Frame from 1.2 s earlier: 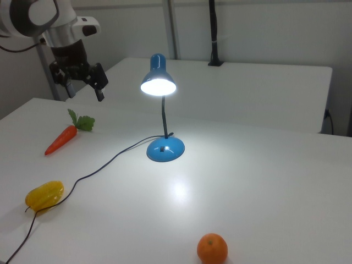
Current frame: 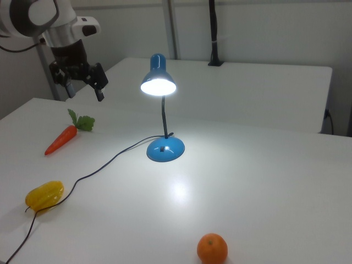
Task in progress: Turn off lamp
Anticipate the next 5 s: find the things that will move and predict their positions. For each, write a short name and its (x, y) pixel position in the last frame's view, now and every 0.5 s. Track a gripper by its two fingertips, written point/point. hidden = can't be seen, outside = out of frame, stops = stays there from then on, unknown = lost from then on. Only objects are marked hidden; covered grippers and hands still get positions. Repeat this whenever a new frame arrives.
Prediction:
robot gripper: (72, 97)/(101, 100) (79, 100)/(95, 101) (85, 103)/(90, 103) (85, 104)/(89, 104) (92, 115)/(95, 116) (103, 132)/(106, 133) (113, 149)/(116, 150) (128, 154)/(130, 154) (141, 156)/(143, 156) (152, 152)/(154, 152) (157, 151)/(159, 152)

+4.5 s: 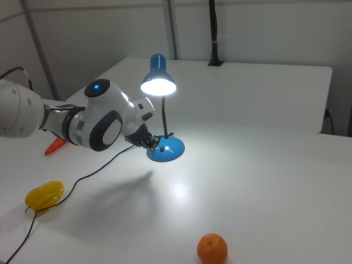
robot gripper: (152, 152)/(154, 152) (157, 151)/(159, 152) (161, 151)/(163, 151) (161, 151)/(163, 152) (161, 152)/(163, 152) (161, 153)/(163, 153) (156, 153)/(160, 154) (145, 154)/(150, 156) (126, 141)/(139, 146) (101, 117)/(124, 129) (76, 99)/(98, 109)

